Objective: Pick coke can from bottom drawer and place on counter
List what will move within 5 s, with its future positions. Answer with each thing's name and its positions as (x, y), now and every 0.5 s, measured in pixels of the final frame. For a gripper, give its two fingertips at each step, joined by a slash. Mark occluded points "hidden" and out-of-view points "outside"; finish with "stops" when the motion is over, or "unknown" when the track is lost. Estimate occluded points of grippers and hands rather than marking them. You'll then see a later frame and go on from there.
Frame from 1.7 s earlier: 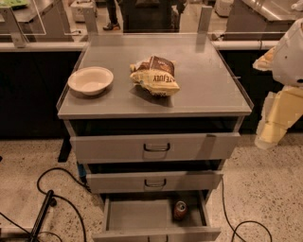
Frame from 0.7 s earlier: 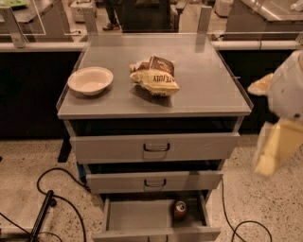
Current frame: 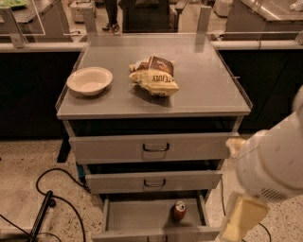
white gripper with yellow fingers: (227, 143)/(228, 240) (219, 175)/(218, 240) (216, 185)/(217, 240) (217, 179)/(219, 240) (218, 163)/(219, 233) (216, 167)/(217, 237) (209, 187)/(208, 240) (201, 209)/(198, 240) (198, 217)/(195, 240) (194, 215)/(193, 240) (182, 207)/(188, 240)

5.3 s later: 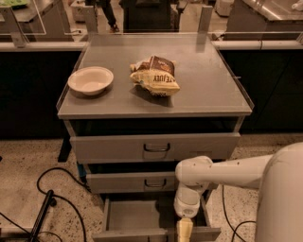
white gripper with yellow fingers: (177, 200)/(184, 240) (178, 201)/(185, 240) (175, 202)/(185, 240) (172, 201)/(184, 240) (168, 199)/(183, 240) (167, 196)/(184, 240) (173, 193)/(188, 240) (186, 187)/(199, 239) (193, 186)/(204, 238) (199, 188)/(208, 237) (201, 188)/(208, 236)

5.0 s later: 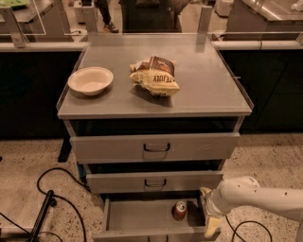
white gripper with yellow fingers: (201, 188)/(208, 236) (200, 199)/(208, 240) (198, 204)/(206, 240) (199, 203)/(206, 240) (198, 199)/(203, 238) (198, 197)/(203, 237) (199, 195)/(204, 234) (199, 197)/(204, 235) (196, 199)/(204, 239) (191, 202)/(201, 240) (190, 202)/(201, 240)

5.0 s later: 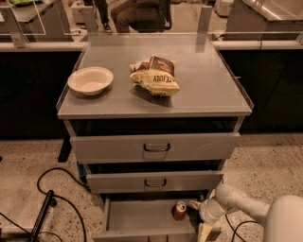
white gripper with yellow fingers: (190, 202)/(201, 240) (189, 201)/(201, 240) (190, 202)/(201, 240) (191, 204)/(202, 240) (191, 203)/(202, 240) (183, 199)/(195, 238) (181, 197)/(193, 236) (182, 199)/(193, 239) (182, 201)/(191, 240) (179, 196)/(189, 238) (178, 195)/(188, 237)

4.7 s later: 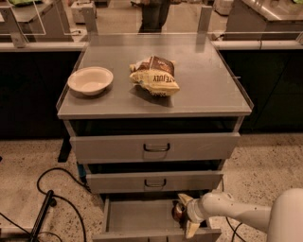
white gripper with yellow fingers: (179, 195)/(188, 237) (178, 195)/(188, 237) (177, 193)/(187, 234) (175, 192)/(185, 231) (174, 191)/(184, 230) (172, 191)/(183, 229) (172, 191)/(182, 228) (172, 191)/(180, 225) (172, 196)/(176, 216) (172, 202)/(173, 208) (172, 204)/(173, 207)

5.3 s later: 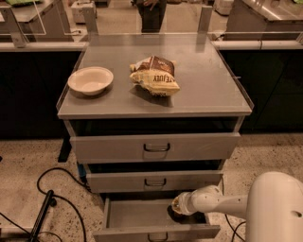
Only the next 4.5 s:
white gripper with yellow fingers: (172, 204)/(173, 207) (173, 204)/(173, 207) (173, 204)/(173, 207) (173, 197)/(178, 218) (173, 191)/(182, 229) stops

